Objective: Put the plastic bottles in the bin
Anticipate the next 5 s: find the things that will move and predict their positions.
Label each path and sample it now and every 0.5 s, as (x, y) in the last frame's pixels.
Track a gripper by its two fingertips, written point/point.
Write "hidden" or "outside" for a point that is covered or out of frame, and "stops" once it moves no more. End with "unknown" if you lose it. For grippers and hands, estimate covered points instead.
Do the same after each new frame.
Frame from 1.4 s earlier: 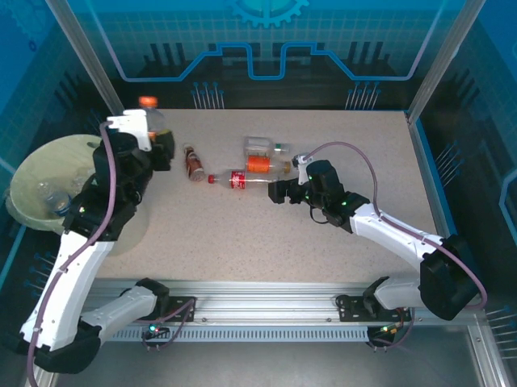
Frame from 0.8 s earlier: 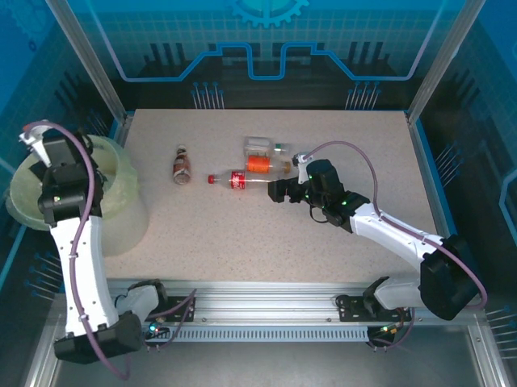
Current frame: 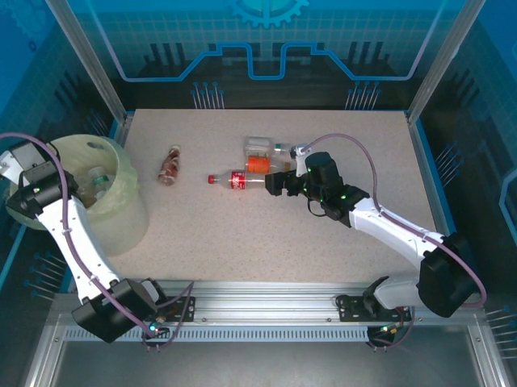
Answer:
small brown-label bottle: (170, 166) (170, 166) (171, 166) (172, 166) (174, 166) (176, 165) (178, 164) (179, 163) (186, 160) (195, 133) (180, 123)
robot's left gripper: (23, 203)/(45, 178) (34, 192)/(57, 167) (88, 151)/(123, 133) (171, 136)/(205, 133) (180, 147)/(208, 143) (169, 167)/(194, 159) (174, 174)/(194, 167) (176, 174)/(190, 169) (182, 172)/(196, 167) (192, 148)/(208, 145) (193, 143)/(208, 141)
robot's right gripper: (268, 177)/(294, 170) (273, 176)/(298, 170) (274, 176)/(300, 171) (281, 180)/(308, 175) (285, 181)/(312, 176) (288, 181)/(316, 177) (291, 181)/(319, 177) (291, 186)/(319, 182) (282, 190)/(308, 182) (271, 195)/(296, 183) (264, 196)/(288, 181)

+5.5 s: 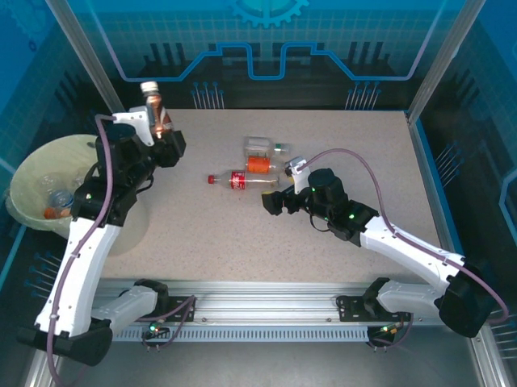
small brown-label bottle: (159, 118) (95, 131) (90, 147) (84, 164) (81, 167) hidden hidden hidden hidden hidden (78, 163)
robot's left gripper: (160, 136)/(178, 134) (100, 152)/(120, 143) (63, 180)/(81, 164) (59, 189)/(69, 162) (62, 163)/(81, 132) (91, 163)/(113, 137) (96, 166)/(117, 140) (112, 147)/(134, 125) (153, 137)/(175, 126) (150, 141)/(174, 132) (151, 145)/(176, 136)
robot's right gripper: (264, 193)/(289, 178) (265, 191)/(290, 177) (263, 189)/(288, 176) (262, 187)/(287, 173) (265, 183)/(291, 170) (265, 183)/(292, 171) (268, 183)/(295, 171) (270, 186)/(296, 173) (262, 199)/(275, 175) (259, 199)/(264, 176) (256, 203)/(259, 181)

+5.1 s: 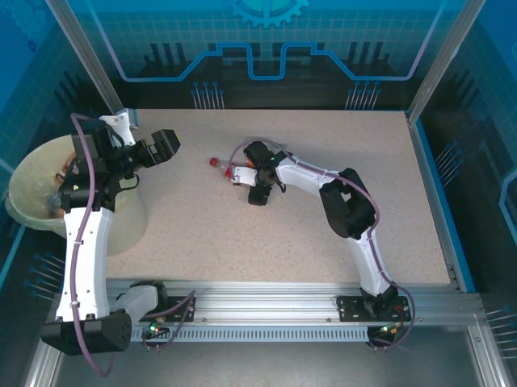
cola bottle with red cap and label: (242, 175) (238, 177) (242, 167) (238, 154) (220, 152) (186, 150) (146, 147) (90, 137) (57, 145) (59, 166) (69, 177)
robot's left gripper: (151, 145)/(176, 137) (156, 149)/(179, 139) (182, 154)/(201, 144) (211, 157)/(229, 150) (227, 153)/(236, 150) (200, 152)/(213, 148) (146, 143)/(161, 136) (84, 138)/(98, 125) (37, 146)/(44, 128) (58, 173)/(62, 147) (47, 162)/(54, 128)
robot's right gripper: (254, 200)/(257, 178) (250, 202)/(255, 188) (254, 204)/(265, 193) (235, 190)/(246, 182) (220, 190)/(229, 182) (234, 189)/(255, 169) (253, 181)/(280, 166) (254, 180)/(281, 165) (250, 181)/(276, 165) (244, 184)/(269, 167) (244, 182)/(269, 166)

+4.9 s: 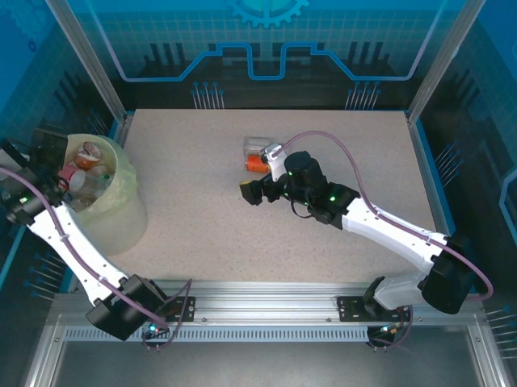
orange-label bottle with gold cap: (266, 165) (266, 165) (266, 165) (266, 165) (264, 167) (263, 167) (267, 161) (253, 170) (242, 169) (231, 168) (213, 166)
robot's left gripper: (49, 168)/(55, 134) (96, 141)/(111, 114) (168, 139)/(189, 128) (164, 147)/(188, 142) (166, 151)/(191, 147) (168, 154)/(192, 150) (188, 159)/(207, 152) (223, 163)/(241, 158) (240, 158)/(250, 155) (235, 160)/(245, 157) (210, 153)/(224, 152)
robot's right gripper: (244, 183)/(268, 167) (266, 168)/(294, 162) (274, 176)/(297, 161) (273, 181)/(284, 160) (270, 183)/(276, 166) (274, 182)/(278, 173) (272, 181)/(280, 175) (252, 194)/(257, 191) (239, 192)/(243, 189) (241, 191)/(252, 183) (263, 183)/(283, 169)

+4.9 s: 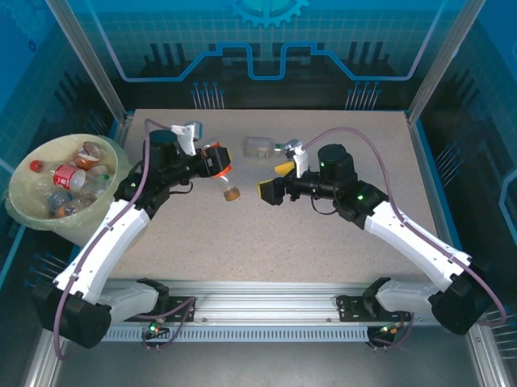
orange-label bottle with gold cap: (221, 168) (179, 156) (128, 145) hidden (36, 202) (38, 202) (40, 203) stops
robot's left gripper: (217, 155)/(230, 153) (169, 142)/(189, 140) (103, 130)/(129, 126) (32, 149)/(56, 138) (12, 195)/(40, 169) (19, 186)/(47, 156) (77, 152)/(107, 129) (139, 144)/(160, 127) (139, 146)/(161, 131) (139, 149)/(162, 135) (143, 151)/(165, 138)
robot's right gripper: (258, 185)/(276, 170) (284, 175)/(309, 169) (292, 172)/(318, 170) (291, 168)/(318, 166) (289, 164)/(316, 162) (288, 165)/(315, 163) (288, 165)/(314, 162) (281, 164)/(305, 152) (274, 160)/(290, 141) (276, 160)/(286, 141) (277, 161)/(282, 152)

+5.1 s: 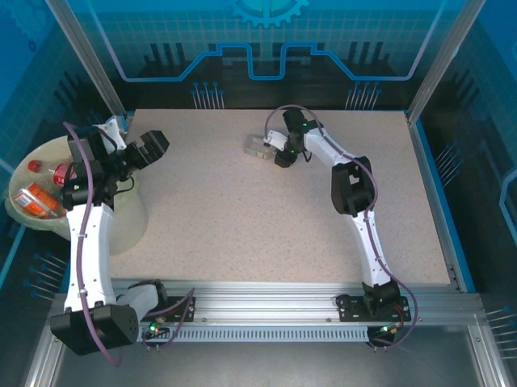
clear square bottle with green neck band: (266, 149) (265, 160) (264, 171) (255, 175) (248, 173) (242, 173) (231, 171) (175, 161) (121, 151) hidden hidden
robot's left gripper: (143, 152)/(165, 138) (149, 152)/(171, 139) (174, 153)/(196, 140) (220, 164)/(242, 154) (235, 166)/(250, 156) (238, 164)/(248, 157) (223, 156)/(234, 150) (164, 145)/(180, 139) (82, 138)/(105, 129) (46, 154)/(70, 144) (33, 181)/(55, 171)
robot's right gripper: (278, 162)/(282, 155) (285, 168)/(290, 161) (284, 191)/(291, 184) (262, 194)/(270, 187) (251, 194)/(259, 187) (249, 195)/(257, 187) (249, 206)/(265, 179) (263, 200)/(282, 173) (267, 194)/(288, 169) stops

